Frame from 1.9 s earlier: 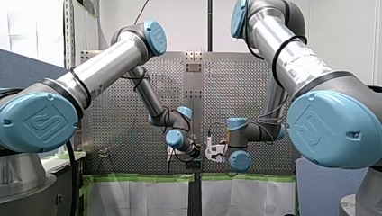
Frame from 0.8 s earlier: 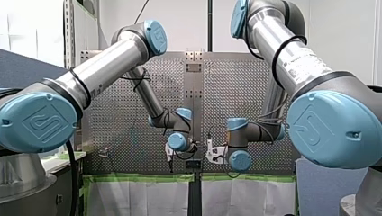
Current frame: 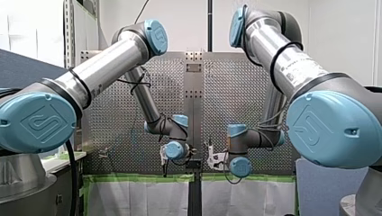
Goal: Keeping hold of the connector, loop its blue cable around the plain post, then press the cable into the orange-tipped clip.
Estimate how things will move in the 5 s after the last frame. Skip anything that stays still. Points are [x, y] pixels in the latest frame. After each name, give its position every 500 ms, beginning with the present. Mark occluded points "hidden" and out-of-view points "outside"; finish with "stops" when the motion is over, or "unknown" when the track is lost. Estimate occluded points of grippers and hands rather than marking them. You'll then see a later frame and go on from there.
robot's right gripper: [228, 155] [230, 154] [236, 150] [239, 155] [240, 156] [240, 153] [241, 150] [239, 149] [240, 149] [239, 151] [238, 153]

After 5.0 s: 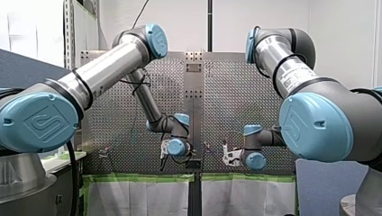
robot's left gripper: [190, 150] [193, 139] [190, 149] [185, 157] [192, 151] [195, 150] [191, 153] [189, 153] [187, 151] [189, 158] [190, 149]
robot's right gripper: [238, 153] [234, 156] [231, 157] [226, 156] [226, 159] [226, 160] [226, 160] stops

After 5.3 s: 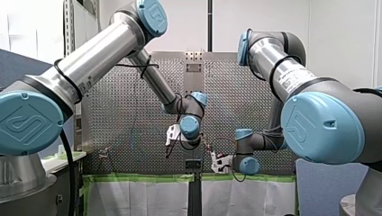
robot's left gripper: [195, 141] [188, 120] [180, 126] [183, 133] [187, 134] [186, 141] [184, 146] [184, 144] [184, 148] [187, 150] [187, 161]

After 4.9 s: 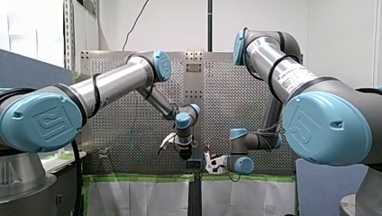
robot's left gripper: [187, 160] [185, 160] [183, 155] [181, 149] [180, 154] [181, 161] [178, 164] [175, 173] [172, 184] stops

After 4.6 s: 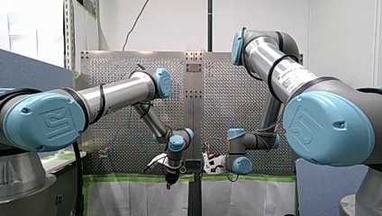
robot's left gripper: [172, 184] [175, 183] [176, 181] [179, 170] [178, 158] [179, 152] [182, 163] [188, 157] [190, 154] stops
robot's right gripper: [214, 160] [214, 160] [214, 160] [215, 161] [219, 161] [222, 160] [228, 159] [230, 157] [232, 155] [234, 154] [235, 154]

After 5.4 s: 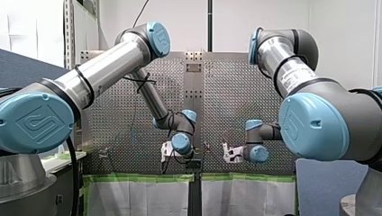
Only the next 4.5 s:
robot's left gripper: [190, 154] [192, 153] [195, 149] [194, 150] [194, 145] [191, 148] [188, 146] [190, 140] [189, 140] [190, 144]
robot's right gripper: [234, 153] [239, 141] [237, 141] [238, 141] [241, 143] [241, 147] [243, 144] stops

